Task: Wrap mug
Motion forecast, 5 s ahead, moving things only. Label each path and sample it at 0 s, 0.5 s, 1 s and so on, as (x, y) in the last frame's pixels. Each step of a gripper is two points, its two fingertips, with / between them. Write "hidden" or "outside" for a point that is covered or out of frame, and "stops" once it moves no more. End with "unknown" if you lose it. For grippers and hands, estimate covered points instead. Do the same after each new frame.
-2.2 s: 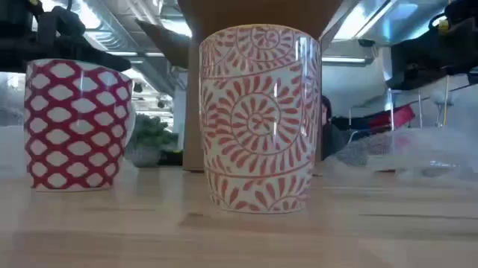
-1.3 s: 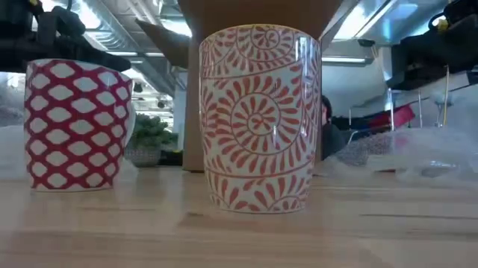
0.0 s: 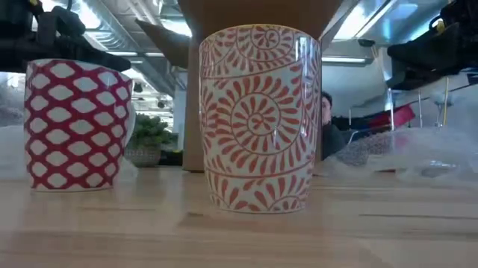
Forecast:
bubble wrap sheet: (41, 136) (41, 136) (41, 136) (41, 136) (41, 136) (41, 136) (47, 129) (56, 117) (66, 106) (82, 102) (96, 106)
left gripper: (130, 64)/(124, 70) (130, 64)/(124, 70) (128, 27)/(97, 65) (104, 45)/(93, 59) (78, 65)/(84, 59) (48, 90)/(59, 89) (55, 93)/(66, 93) (87, 82)/(95, 80) (119, 70)/(123, 67) (141, 58)/(148, 52) (159, 63)/(167, 57)
right gripper: (388, 50)/(386, 84) (388, 50)/(386, 84) (387, 51)/(386, 84) (385, 52)/(386, 84) (384, 53)/(386, 84) (384, 52)/(386, 84) (384, 49)/(386, 84) (384, 44)/(387, 84) (384, 39)/(387, 84) (345, 56)/(370, 78) (316, 88)/(347, 95)

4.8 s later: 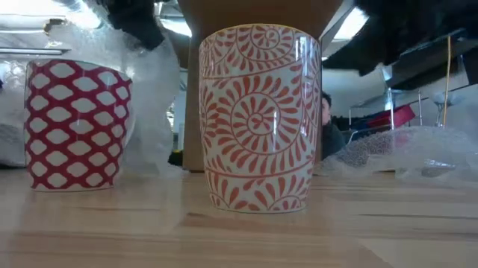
bubble wrap sheet: (91, 100) (105, 115) (131, 125) (142, 125) (158, 125) (169, 125) (192, 130) (222, 129) (233, 129) stops
open cardboard box: (252, 82) (257, 83) (267, 91) (268, 90) (269, 86) (269, 83) (269, 83) (268, 83) (265, 83) (263, 83) (252, 82)
left gripper: (155, 51)/(163, 43) (166, 82)/(173, 77) (209, 113)/(214, 109) (217, 117)/(221, 113) (201, 111)/(206, 107) (163, 92)/(168, 89) (165, 90)/(174, 85) (130, 108)/(137, 104) (108, 122)/(116, 118) (96, 129)/(105, 126) (93, 130)/(102, 127)
right gripper: (321, 65)/(360, 74) (308, 123)/(329, 125) (288, 141)/(299, 138) (252, 149)/(267, 146) (270, 168)/(280, 166) (311, 179)/(319, 179) (354, 183)/(361, 181) (414, 163)/(422, 162) (375, 150)/(388, 147) (308, 138)/(323, 137) (268, 134)/(283, 134)

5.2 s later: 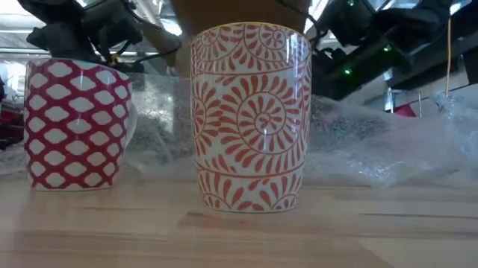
red lattice-patterned mug: (78, 124) (78, 124) (78, 124) (77, 124) (69, 124) (45, 97) (29, 45) (19, 41) (5, 17) hidden (7, 59)
bubble wrap sheet: (235, 130) (235, 130) (235, 130) (235, 130) (235, 131) (233, 125) (228, 112) (228, 115) (228, 120) (221, 111) (228, 132)
left gripper: (93, 130)/(102, 127) (89, 129)/(100, 126) (73, 119)/(90, 118) (75, 99)/(97, 103) (86, 87)/(113, 94) (66, 64)/(101, 73) (45, 9)/(75, 29) (28, 11)/(58, 33) (2, 11)/(25, 30) outside (0, 46)/(14, 64)
right gripper: (261, 134)/(276, 134) (319, 149)/(322, 143) (359, 157)/(344, 145) (378, 159)/(361, 147) (388, 162)/(373, 149) (376, 154)/(364, 143) (351, 139)/(343, 132) (347, 149)/(337, 140) (337, 170)/(328, 159) (341, 173)/(330, 158) (348, 174)/(340, 161)

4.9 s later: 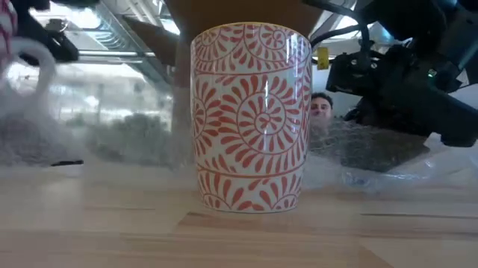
red lattice-patterned mug: (7, 52) (7, 103) (6, 105) (4, 81) (3, 60) hidden hidden (108, 46) (118, 64) (136, 95) (157, 120)
bubble wrap sheet: (228, 130) (232, 147) (232, 149) (232, 145) (232, 142) (232, 141) (232, 139) (232, 137) (232, 134) (232, 130) (232, 126)
left gripper: (0, 41)/(15, 60) (0, 78)/(9, 93) (0, 84)/(3, 101) outside outside outside outside (101, 4)/(123, 4) (118, 25)/(138, 23) (146, 60)/(163, 55) (172, 88)/(186, 81)
right gripper: (348, 173)/(340, 160) (351, 179)/(344, 165) (351, 179)/(344, 165) (342, 172)/(335, 160) (318, 156)/(312, 146) (300, 163)/(292, 153) (301, 171)/(292, 161) (301, 170)/(292, 161) (303, 166)/(293, 157) (307, 161)/(296, 152) (308, 150)/(298, 141)

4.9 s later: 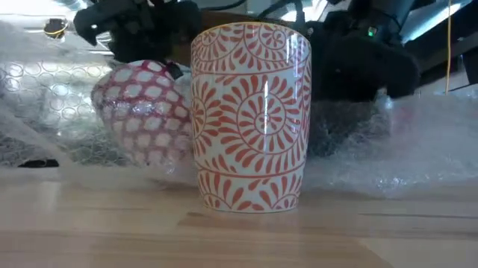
red lattice-patterned mug: (151, 119) (179, 123) (187, 126) stops
open cardboard box: (246, 86) (254, 84) (259, 82) (260, 82) (260, 82) (257, 82) (251, 82) (246, 82) (242, 82) stops
left gripper: (168, 88)/(182, 80) (189, 88)/(201, 84) (178, 74)/(188, 72) (106, 115)/(113, 97) (102, 149)/(109, 134) (105, 156)/(112, 143) (105, 156)/(112, 143) (105, 156)/(112, 143) (105, 156)/(112, 143) (97, 156)/(109, 145) (96, 156)/(108, 145)
right gripper: (310, 156)/(299, 147) (299, 124)/(293, 117) (309, 99)/(306, 92) (335, 132)/(343, 125) (325, 141)/(339, 137) (270, 134)/(285, 130) (268, 137)/(280, 133) (313, 146)/(315, 138) (357, 155)/(351, 144) (408, 141)/(397, 136) (373, 138)/(377, 131)

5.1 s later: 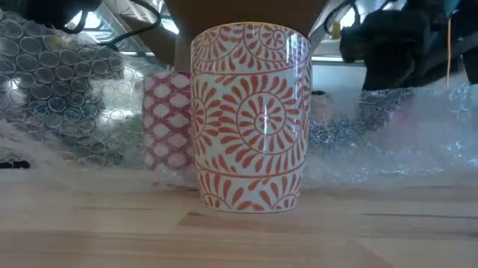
red lattice-patterned mug: (185, 127) (185, 127) (172, 127) (163, 127) stops
orange swirl-patterned mug: (250, 117) (250, 117) (250, 117) (250, 117) (250, 117) (250, 117) (252, 111) (247, 103) (249, 103) (252, 106) (270, 100)
bubble wrap sheet: (232, 121) (232, 122) (232, 126) (232, 128) (234, 127) (235, 127) (235, 128) (235, 132) (235, 133) (235, 136) (239, 137)
left gripper: (96, 156)/(108, 145) (63, 155)/(85, 145) (41, 169)/(59, 150) (53, 159)/(64, 138) (82, 126)/(90, 114) (111, 94)/(116, 89) (98, 86)/(103, 82) (91, 80)/(97, 76) (93, 81)/(99, 76) (97, 82)/(103, 78) (97, 83)/(103, 79)
right gripper: (362, 138)/(370, 130) (367, 163)/(368, 150) (380, 175)/(376, 159) (358, 151)/(359, 139) (313, 107)/(323, 105) (269, 63)/(288, 71) (265, 56)/(291, 69) (266, 39)/(302, 60) (271, 34)/(306, 51) (284, 37)/(321, 63) (295, 19)/(329, 41)

